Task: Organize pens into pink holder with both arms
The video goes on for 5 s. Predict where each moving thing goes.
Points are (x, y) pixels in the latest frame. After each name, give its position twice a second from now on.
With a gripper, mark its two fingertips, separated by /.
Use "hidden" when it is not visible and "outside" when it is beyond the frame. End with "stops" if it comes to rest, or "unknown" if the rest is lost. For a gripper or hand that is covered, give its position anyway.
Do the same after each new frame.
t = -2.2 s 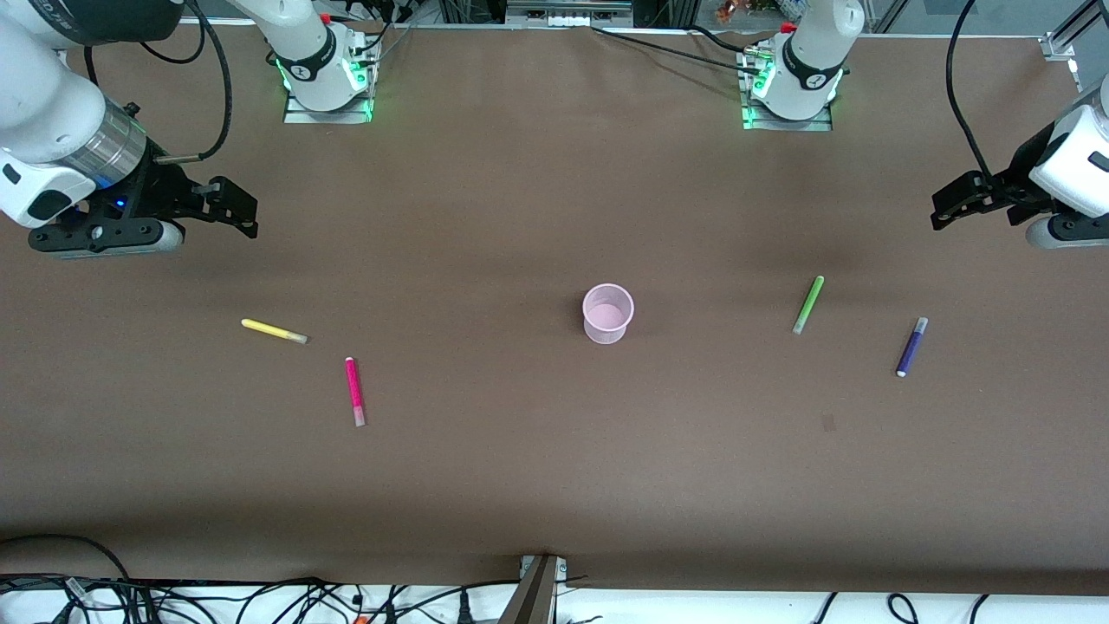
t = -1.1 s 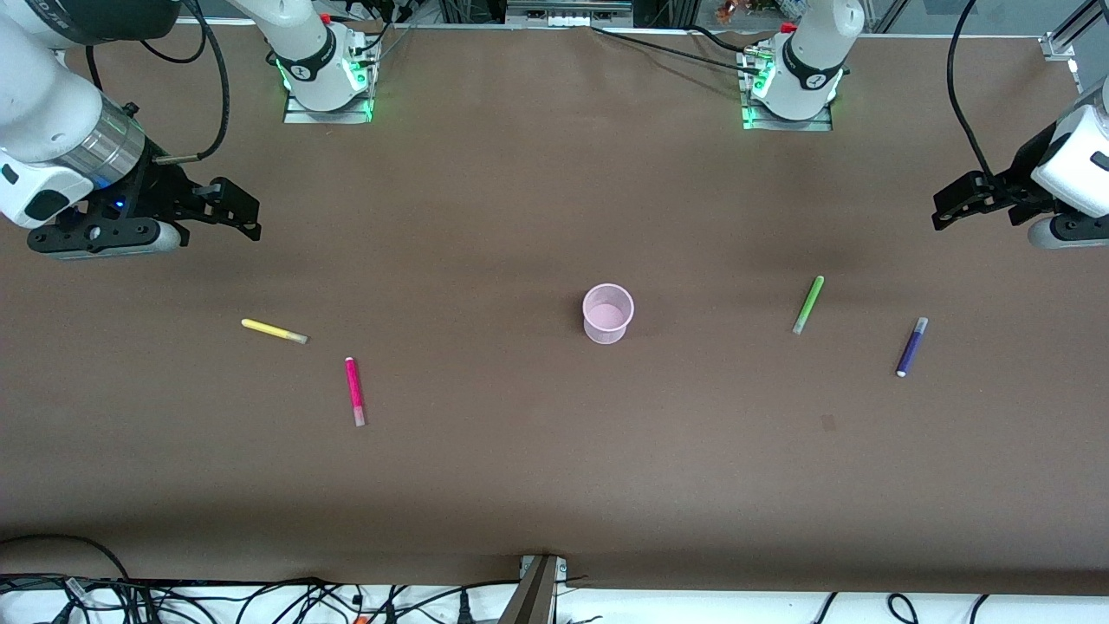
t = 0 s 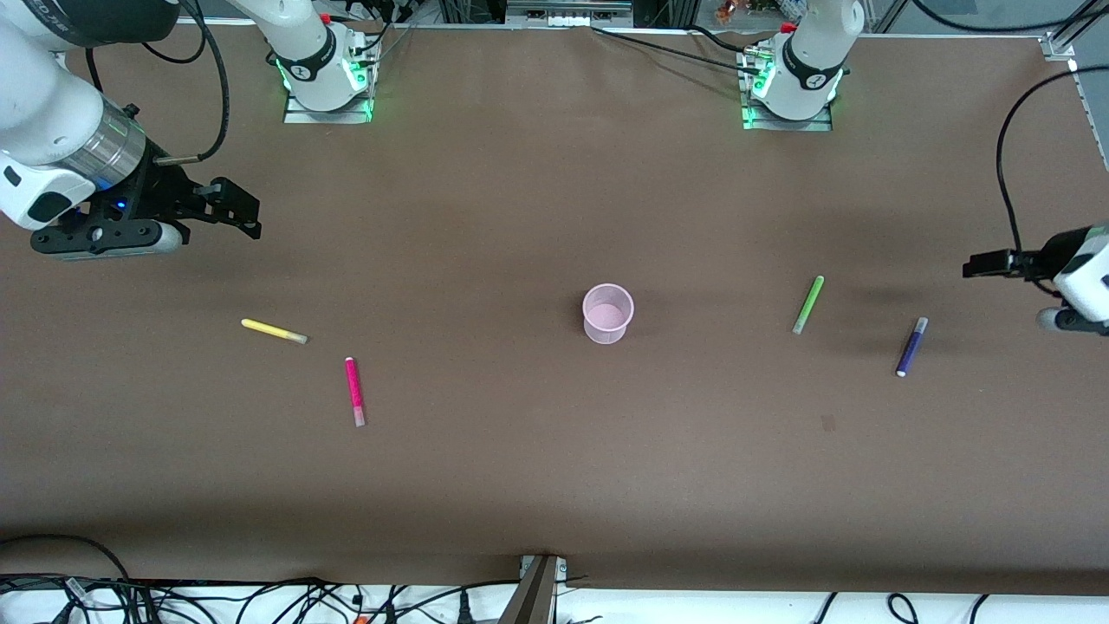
purple pen: (911, 347) (911, 347) (911, 347) (911, 347) (911, 347) (903, 346) (852, 335) (741, 319) (677, 319) (618, 319) (614, 318)
robot's left gripper: (965, 270)/(1021, 274) (923, 312)/(969, 331) (894, 343)/(933, 371) (892, 350)/(922, 375) (902, 361)/(909, 366) (907, 366)/(914, 373) (837, 341)/(842, 349) (719, 321)/(719, 330) (657, 324)/(656, 334) (611, 314)/(610, 324) (607, 318)/(606, 328)
robot's right gripper: (190, 239)/(255, 234) (200, 238)/(266, 231) (201, 240)/(267, 233) (201, 240)/(267, 234) (199, 245)/(265, 238) (219, 268)/(282, 261) (234, 282)/(295, 275) (244, 291)/(303, 279) (297, 323)/(348, 311) (334, 361)/(379, 349) (329, 375)/(370, 360)

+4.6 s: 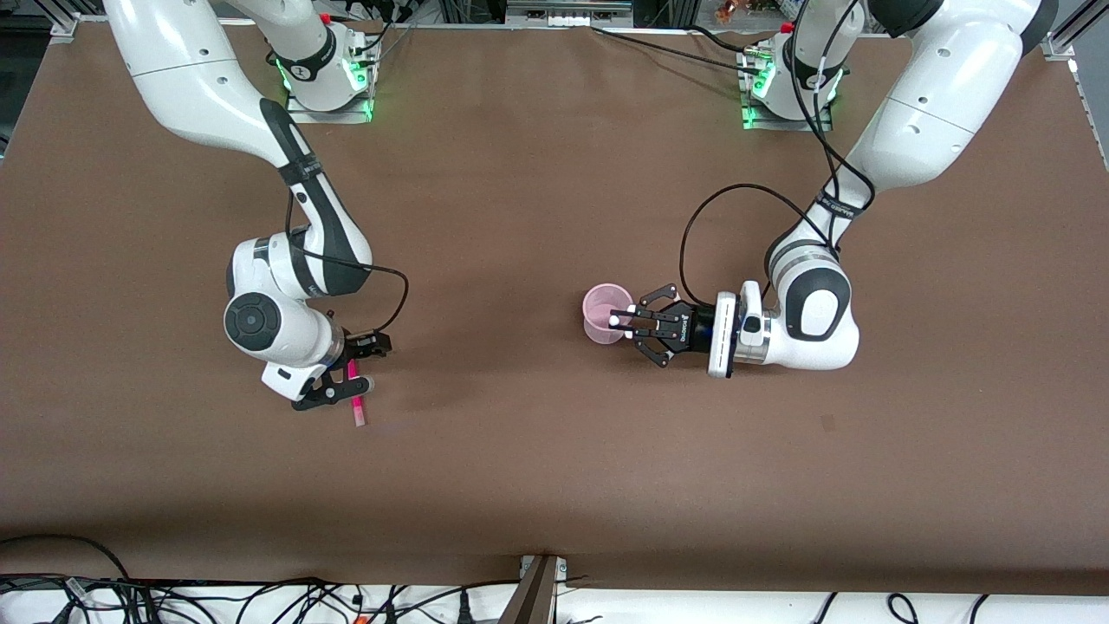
pink pen: (355, 392) (355, 392) (355, 392) (356, 392) (358, 388) (371, 372) (427, 345) (498, 321) (570, 296) (616, 288) (631, 289)
robot's left gripper: (610, 314)/(609, 325) (606, 318)/(605, 328) (608, 306)/(606, 338) (642, 313)/(643, 367) (661, 296)/(663, 350) (666, 285)/(675, 330) (713, 274)/(734, 310) (833, 302)/(879, 335) (962, 304)/(1035, 333) (983, 232)/(1055, 239) (946, 199)/(1019, 204)
robot's right gripper: (336, 364)/(380, 352) (325, 377)/(366, 362) (333, 374)/(360, 364) (343, 370)/(353, 366) (344, 364)/(351, 362) (358, 344)/(366, 341) (418, 313)/(426, 313) (504, 280)/(511, 284) (586, 272)/(591, 280) (647, 263)/(650, 272) (653, 271)/(655, 279)

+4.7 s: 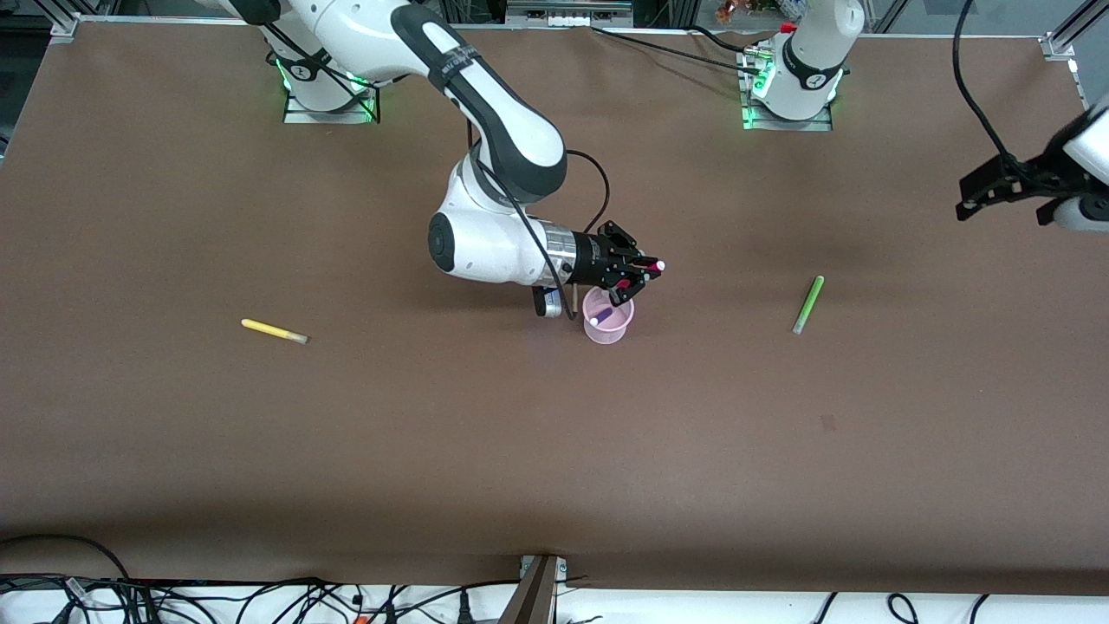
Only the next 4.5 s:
pink pen: (632, 286) (630, 290) (628, 295) (626, 298) (613, 310) stops
robot's right gripper: (654, 265)/(656, 274) (652, 272)/(653, 281) (651, 274)/(652, 283) (647, 280)/(649, 288) (645, 276)/(650, 301) (634, 272)/(651, 311) (561, 284)/(588, 323) (394, 258)/(436, 281) (242, 214)/(297, 216) (181, 205)/(246, 196)

